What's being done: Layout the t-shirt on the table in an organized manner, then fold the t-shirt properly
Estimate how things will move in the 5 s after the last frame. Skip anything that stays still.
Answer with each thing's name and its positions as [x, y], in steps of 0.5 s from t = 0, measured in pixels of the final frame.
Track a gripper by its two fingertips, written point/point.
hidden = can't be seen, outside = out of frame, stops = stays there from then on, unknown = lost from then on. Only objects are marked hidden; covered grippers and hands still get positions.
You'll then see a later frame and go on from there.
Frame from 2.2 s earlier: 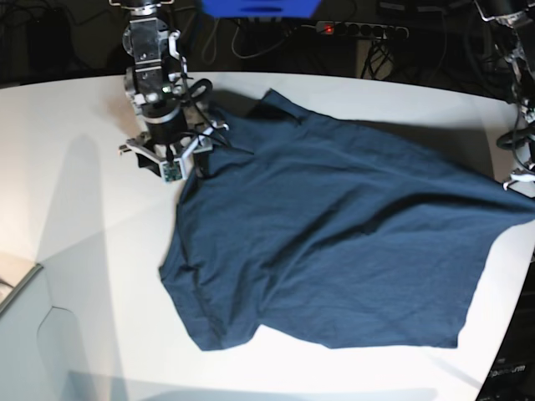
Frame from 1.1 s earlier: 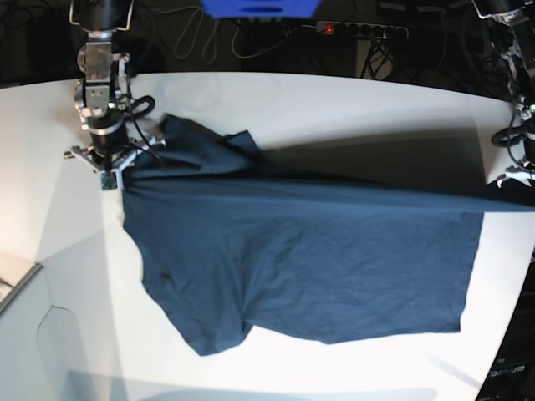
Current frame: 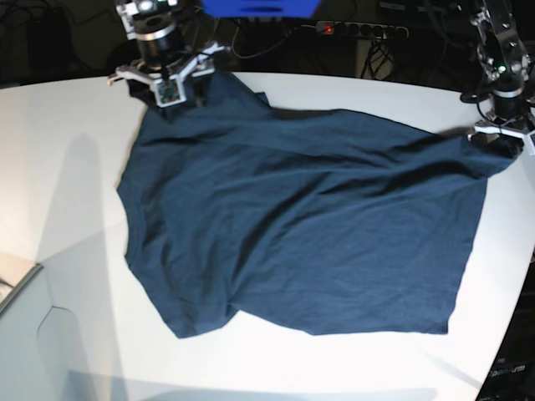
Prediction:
dark blue t-shirt: [296, 213] [296, 212] [296, 212] [296, 212] [297, 206] [298, 213] [297, 229] [296, 240] stops
robot's left gripper: [516, 151]/[516, 151] [515, 140]/[514, 141] [513, 140]/[512, 140] [512, 139]/[512, 140] [514, 141]/[513, 142] [525, 134]/[524, 134] [528, 164]/[527, 165] [521, 212]/[520, 213] [507, 235]/[507, 235] [527, 208]/[497, 225] [511, 172]/[483, 189]
robot's right gripper: [200, 106]/[169, 114] [190, 78]/[158, 85] [185, 90]/[154, 95] [179, 95]/[177, 96] [151, 105]/[149, 105] [139, 119]/[136, 119] [144, 147]/[141, 147] [154, 208]/[152, 209] [155, 236]/[153, 236] [152, 233]/[123, 237] [138, 202]/[109, 205]

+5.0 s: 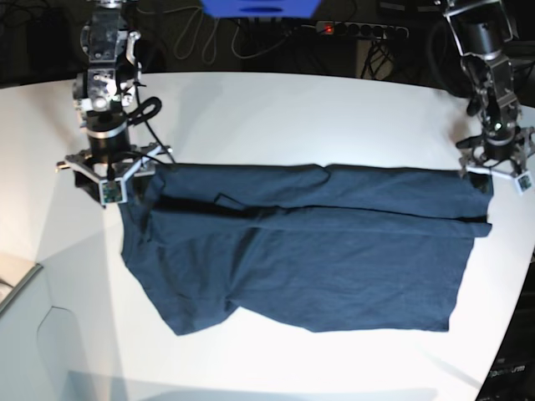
dark blue t-shirt: [296, 241] [297, 240] [297, 236] [296, 227] [294, 241] [289, 278] [276, 330] [272, 317] [270, 288] [271, 238] [273, 196]
robot's left gripper: [511, 172]/[483, 189] [486, 185]/[474, 192] [485, 185]/[484, 186] [494, 183]/[493, 184] [501, 206]/[500, 206] [504, 302]/[503, 303] outside outside [451, 247]/[450, 247] [461, 161]/[460, 162] [466, 142]/[465, 142]
robot's right gripper: [138, 202]/[109, 205] [137, 189]/[110, 194] [120, 184]/[118, 185] [107, 179]/[106, 179] [105, 199]/[103, 200] [102, 305]/[100, 306] outside outside [93, 221]/[91, 221] [91, 119]/[90, 119] [79, 111]/[77, 111]

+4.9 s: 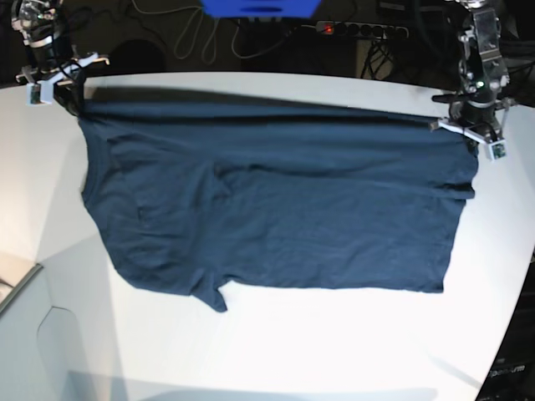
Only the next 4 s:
dark blue t-shirt: [273, 197] [273, 192] [273, 186] stops
robot's left gripper: [471, 143]/[470, 143] [475, 136]/[474, 136] [482, 129]/[463, 133] [512, 174]/[491, 179] [512, 229]/[483, 242] [486, 258]/[458, 271] [471, 258]/[444, 272] [462, 239]/[435, 252] [447, 238]/[437, 242]
robot's right gripper: [79, 112]/[77, 112] [78, 110]/[76, 110] [80, 108]/[68, 109] [60, 103]/[48, 103] [80, 224]/[55, 223] [100, 254]/[76, 250] [108, 247]/[84, 242] [126, 244]/[107, 244] [116, 243]/[115, 243]

